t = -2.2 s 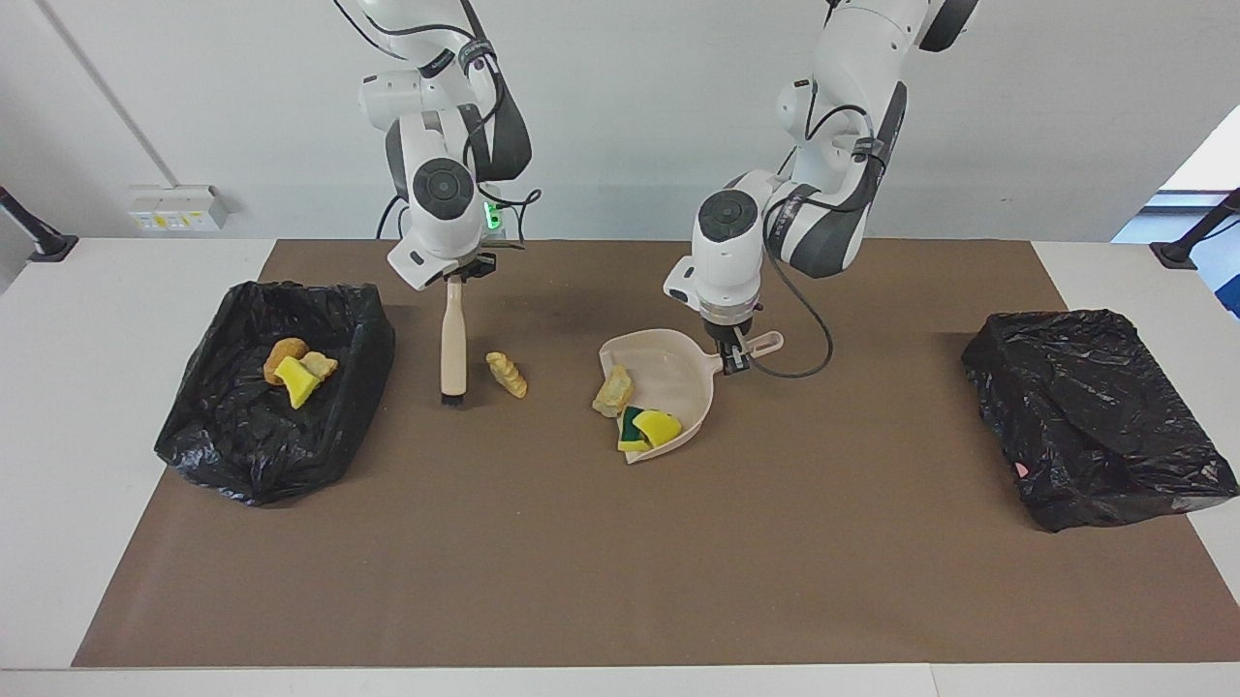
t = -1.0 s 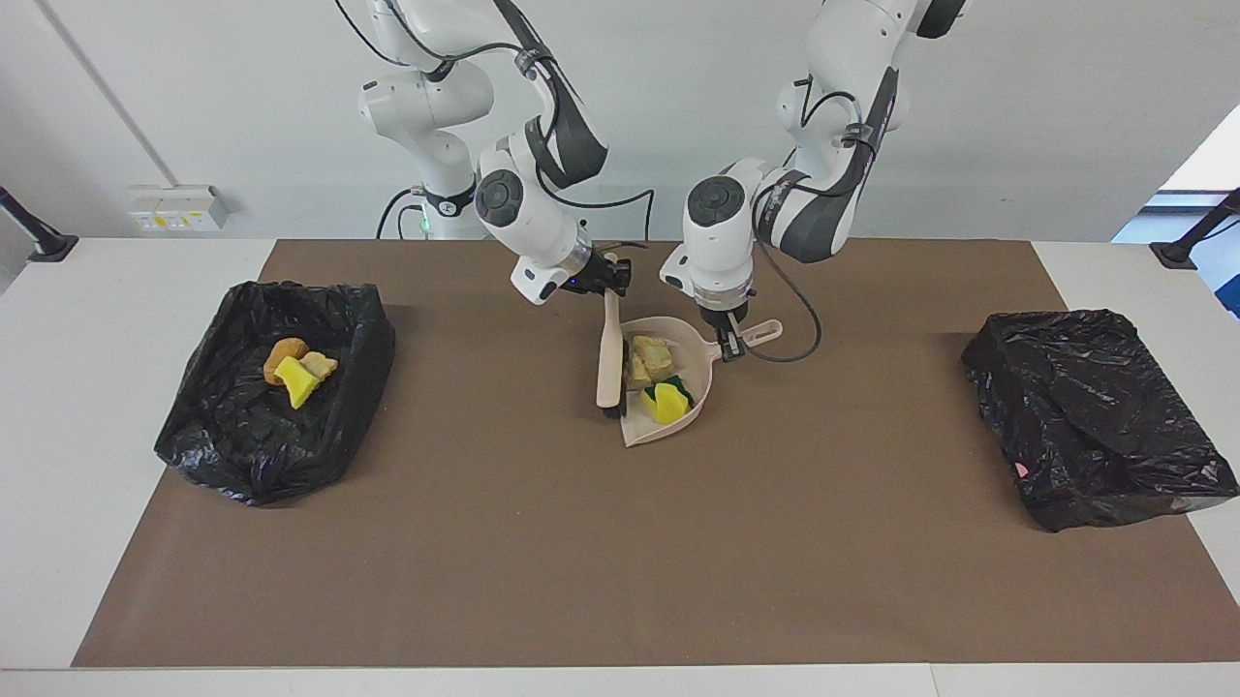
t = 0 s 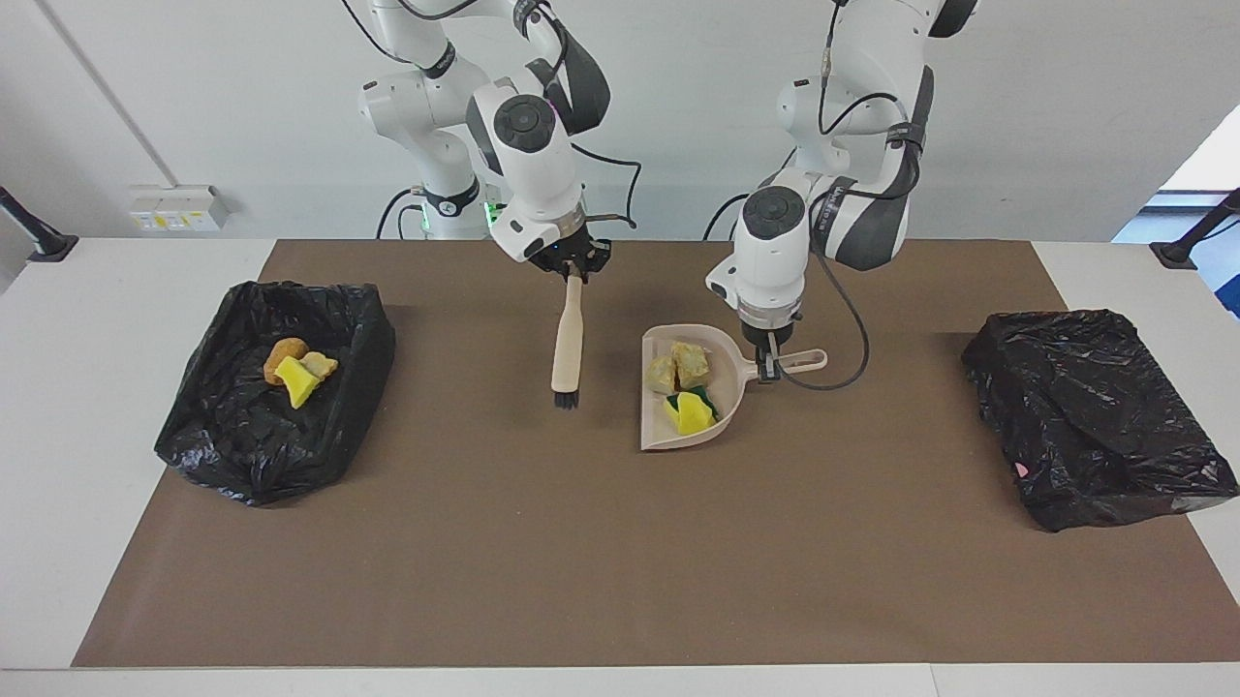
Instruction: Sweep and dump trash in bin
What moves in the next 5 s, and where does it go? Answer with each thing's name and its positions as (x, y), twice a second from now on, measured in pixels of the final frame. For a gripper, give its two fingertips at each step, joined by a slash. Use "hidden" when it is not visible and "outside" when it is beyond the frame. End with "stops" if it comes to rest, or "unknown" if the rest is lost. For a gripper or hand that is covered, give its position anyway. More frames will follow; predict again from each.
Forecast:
wooden-handled brush: (568, 337) (607, 304) (634, 281) stops
beige dustpan: (699, 383) (779, 380) (903, 371) (1043, 365) (1144, 370) (1177, 362) (1196, 356) (1212, 352) (1208, 348) (1149, 357) (1048, 377)
small croissant: (663, 374) (736, 369) (860, 360) (1001, 356) (1099, 363) (1097, 373) (1066, 387) (1066, 387) (1066, 387) (1066, 387) hidden
pale bread piece: (690, 362) (766, 359) (889, 347) (1024, 338) (1125, 344) (1122, 353) (1098, 364) (1110, 364) (1108, 364) (1110, 364) hidden
yellow and green sponge: (690, 410) (768, 409) (904, 401) (1060, 392) (1164, 395) (1190, 392) (1196, 390) (1169, 400) (1129, 412) stops
robot's left gripper: (763, 366)/(765, 382) (837, 370)/(840, 386) (975, 350)/(984, 367) (1125, 326)/(1140, 341) outside outside outside outside outside outside (1139, 326)/(1150, 344)
robot's right gripper: (570, 280)/(585, 280) (606, 249)/(620, 250) (631, 230)/(645, 230) (631, 241)/(644, 241) (627, 244)/(640, 243) (624, 246)/(637, 246) (621, 248)/(643, 248) (611, 258)/(659, 256) (545, 294)/(599, 298) (435, 290)/(501, 292) (367, 257)/(437, 262)

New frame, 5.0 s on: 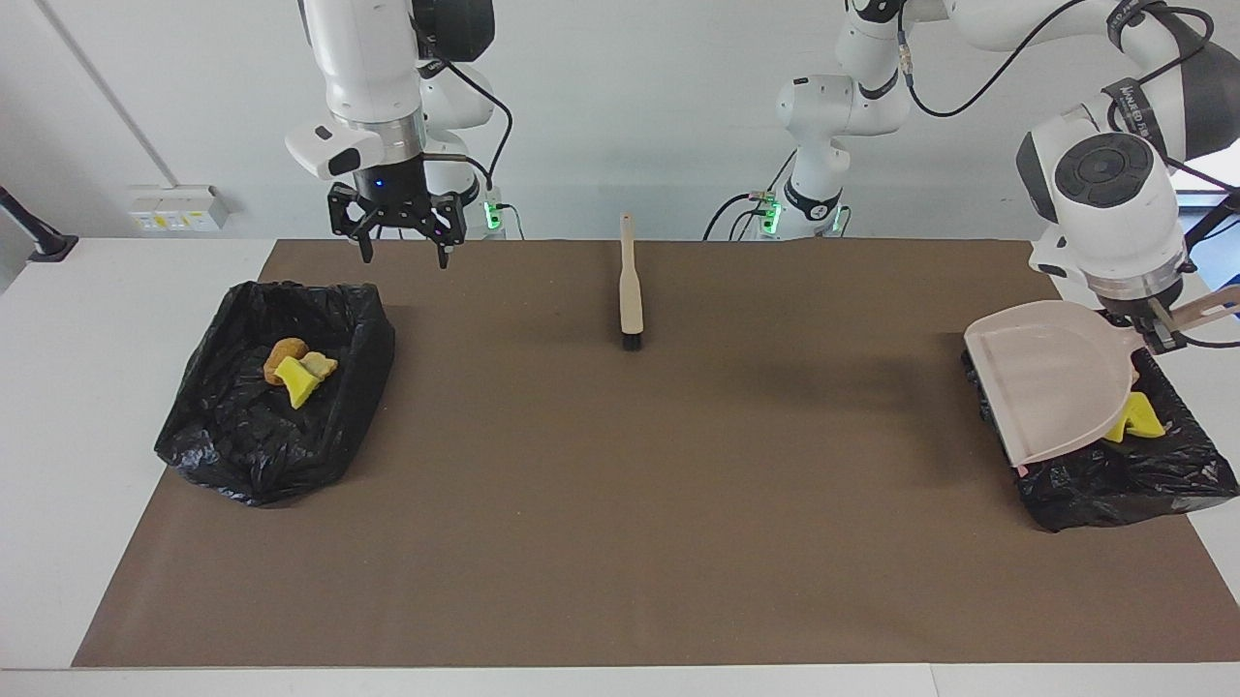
beige dustpan: (1062, 376) (914, 391) (800, 412) (710, 430) (688, 441) (671, 454) (661, 459) (641, 456) (630, 455) stops
robot's left gripper: (1153, 324)/(1164, 343) (981, 329)/(996, 344) (841, 340)/(859, 350) (731, 355)/(749, 362) (702, 369)/(720, 373) (669, 385)/(687, 388) (655, 394)/(673, 396) (621, 394)/(638, 394) (612, 397)/(654, 397) (693, 386)/(753, 383) (829, 334)/(895, 340)
robot's right gripper: (373, 260)/(442, 265) (334, 248)/(403, 256) (300, 217)/(369, 226) (268, 219)/(337, 224) stops

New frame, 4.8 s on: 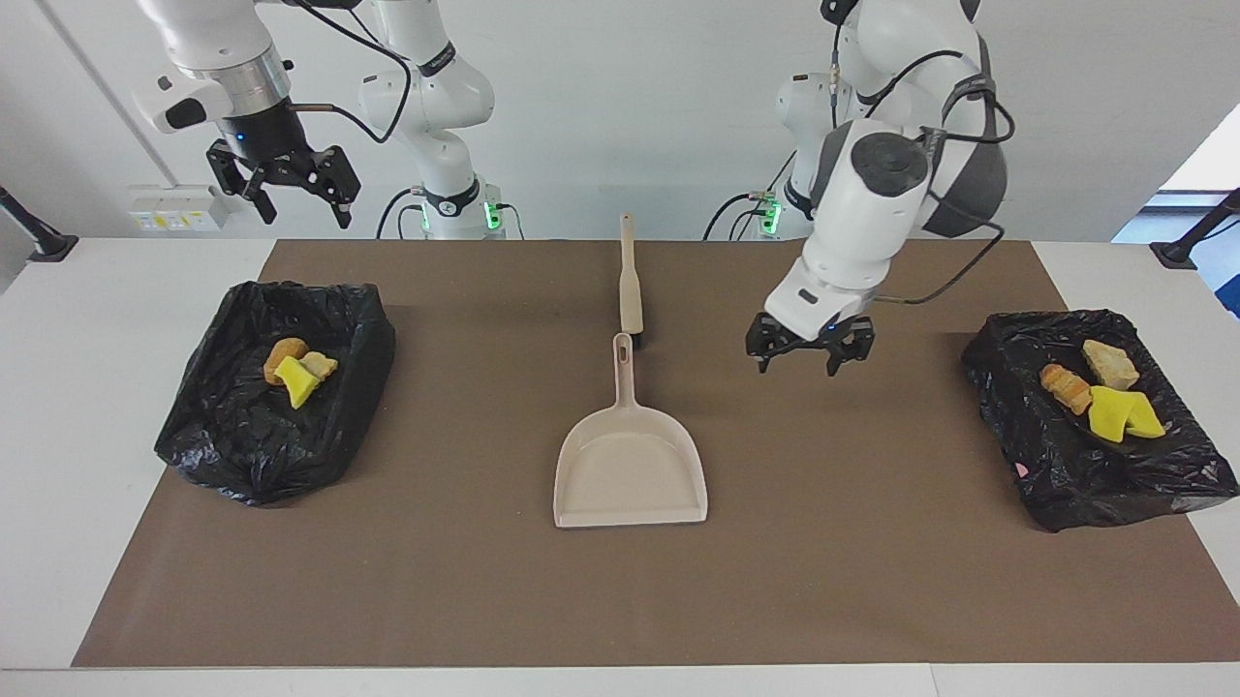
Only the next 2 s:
robot's left gripper: (770, 367)/(833, 369) (884, 293)/(951, 301) (944, 259)/(1014, 268) (955, 240)/(1027, 248) (961, 233)/(1033, 241)

